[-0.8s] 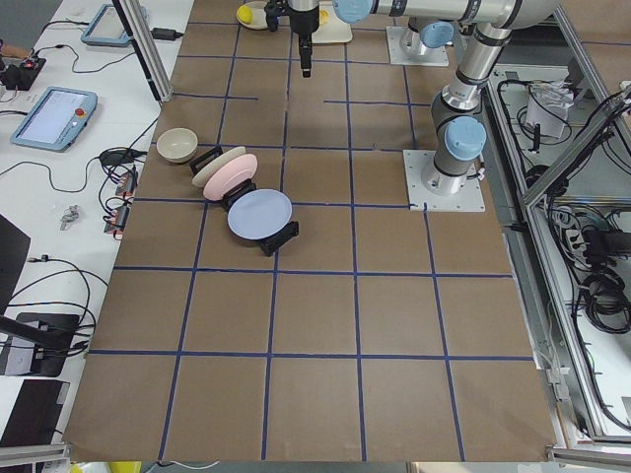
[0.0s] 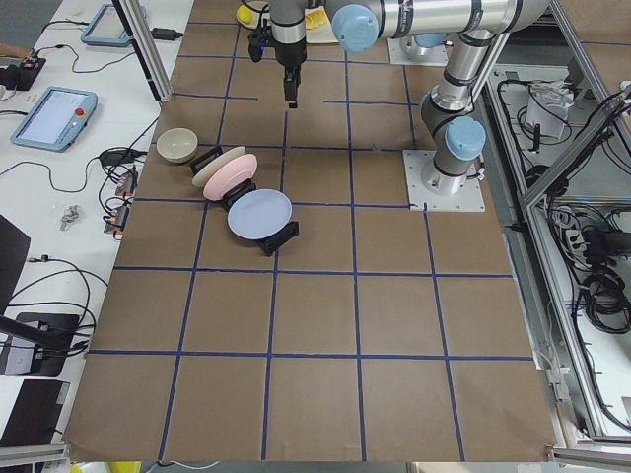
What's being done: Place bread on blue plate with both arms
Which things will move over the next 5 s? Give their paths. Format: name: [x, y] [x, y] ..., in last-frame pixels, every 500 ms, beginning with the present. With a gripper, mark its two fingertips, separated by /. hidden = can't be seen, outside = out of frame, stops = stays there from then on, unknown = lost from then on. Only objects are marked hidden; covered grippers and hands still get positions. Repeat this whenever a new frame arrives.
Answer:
blue plate: [259, 214] [259, 214] [259, 214] [259, 214] [259, 214] [259, 214] [261, 215] [264, 216] [270, 199] [278, 154] [287, 109]
left gripper: [293, 108]/[292, 102] [276, 154]/[276, 148] [258, 200]/[260, 193] [241, 246]/[244, 238] [242, 245]/[245, 238] [244, 239]/[247, 233] [246, 238]/[249, 232] [247, 239]/[250, 234] [252, 219]/[255, 213] [262, 167]/[263, 162] [272, 116]/[272, 110]

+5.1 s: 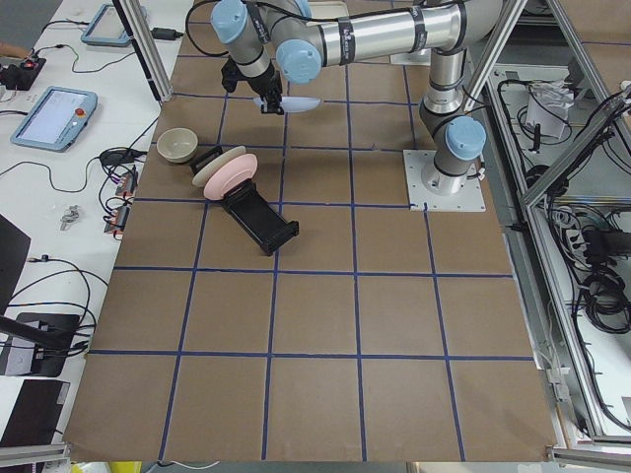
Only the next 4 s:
blue plate: [288, 103] [287, 93] [286, 83] [286, 82] [288, 90] stops
yellow bread: hidden hidden hidden hidden [307, 31] [300, 46] [292, 67] [283, 87] [283, 88]
left gripper: [273, 109]/[273, 103] [273, 100]/[273, 95] [274, 91]/[274, 86] [274, 89]/[274, 84] [275, 96]/[274, 91] [279, 91]/[278, 86] [284, 82]/[283, 77] [289, 73]/[288, 68] [292, 78]/[291, 73]
right gripper: outside outside outside outside [301, 33]/[296, 27] [295, 47]/[290, 41] [287, 66]/[283, 60] [279, 85]/[275, 78] [271, 59]/[268, 53]

